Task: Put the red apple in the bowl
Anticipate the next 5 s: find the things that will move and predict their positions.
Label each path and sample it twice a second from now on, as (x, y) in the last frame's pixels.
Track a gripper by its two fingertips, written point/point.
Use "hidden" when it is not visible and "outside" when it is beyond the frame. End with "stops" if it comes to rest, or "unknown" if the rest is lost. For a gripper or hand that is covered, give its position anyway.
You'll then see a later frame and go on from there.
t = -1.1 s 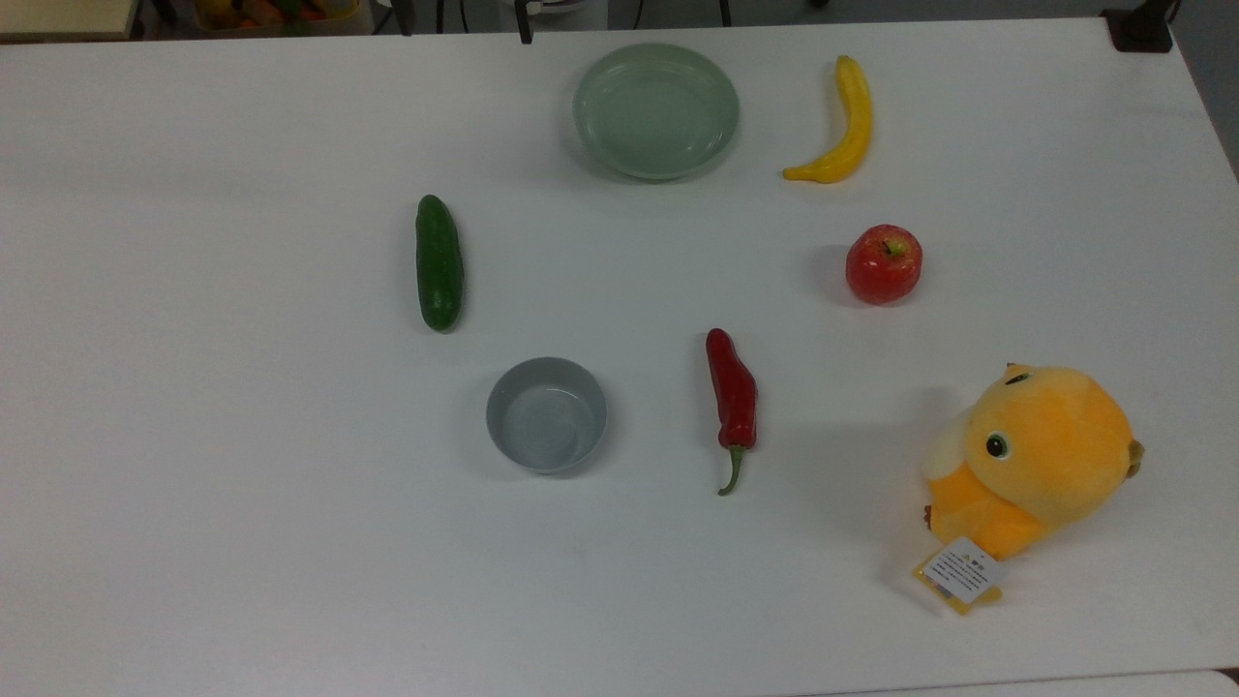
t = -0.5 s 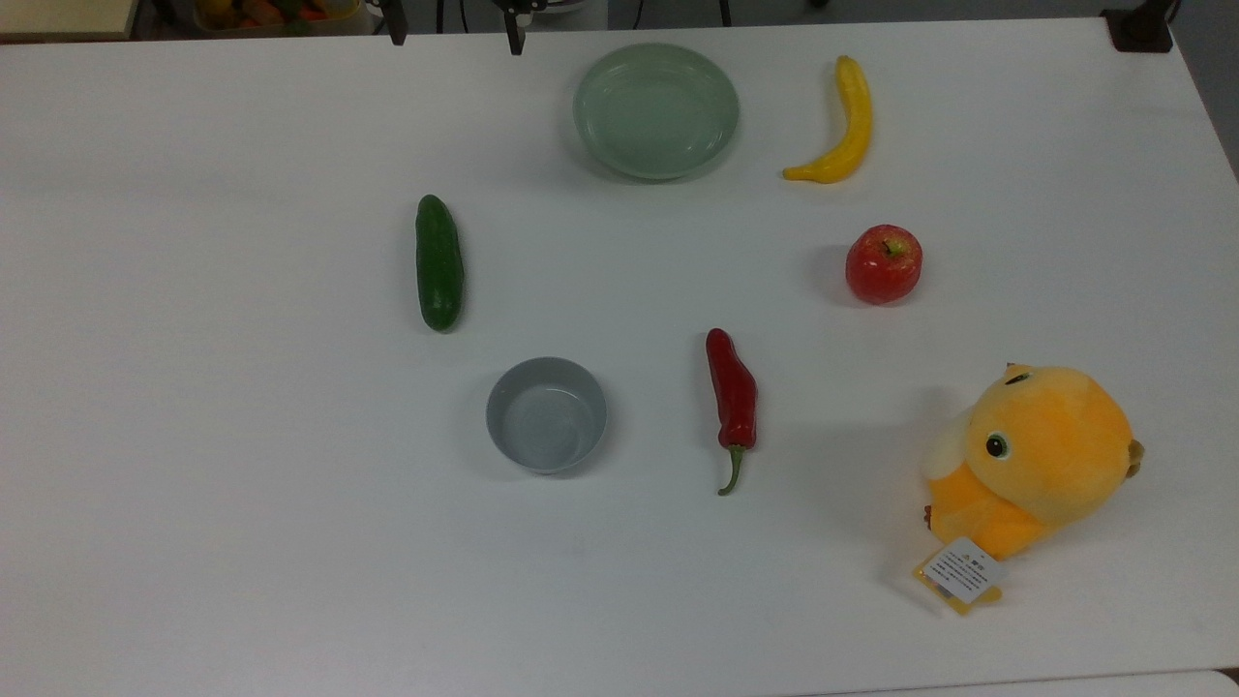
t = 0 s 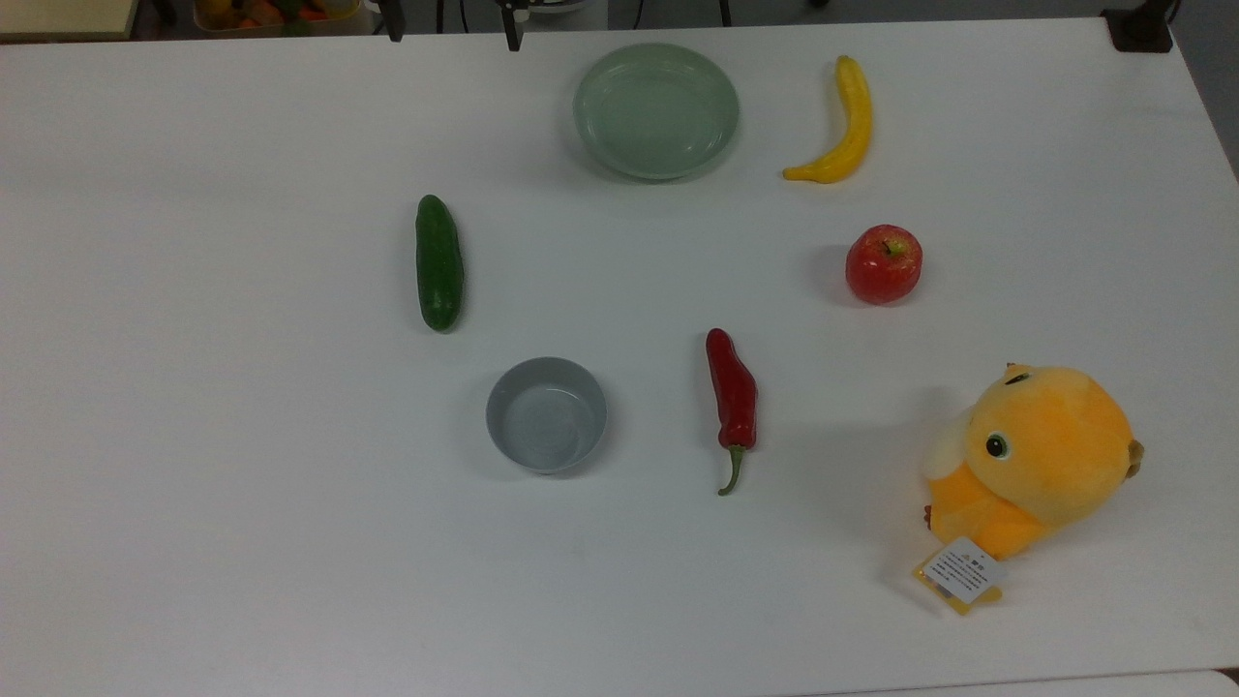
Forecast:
gripper: (401, 37)/(509, 46) (412, 45)/(520, 48) (512, 99)/(621, 92) (685, 145)/(786, 130) (775, 196)/(864, 173) (832, 214)/(915, 187) (839, 255)/(915, 233) (846, 259)/(921, 235) (849, 266)/(910, 246) (859, 264)/(913, 245) (841, 266)/(905, 251)

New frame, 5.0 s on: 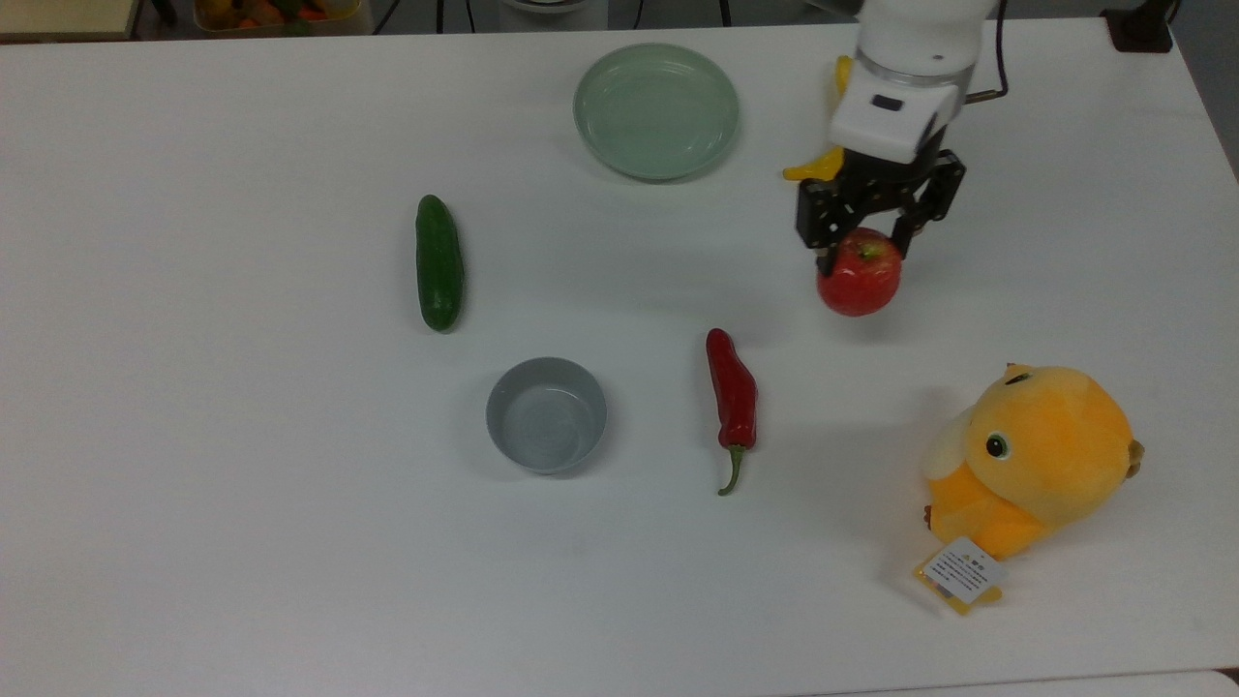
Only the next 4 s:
red apple: (858, 271) (697, 308) (565, 325) (541, 345) (544, 385) (535, 407) stops
gripper: (832, 268)/(897, 254) (657, 299)/(732, 300) (520, 309)/(596, 321) (505, 338)/(575, 349) (508, 349)/(593, 362) (509, 347)/(602, 360) (482, 236)/(577, 257) (460, 95)/(562, 116) (397, 59)/(499, 79)

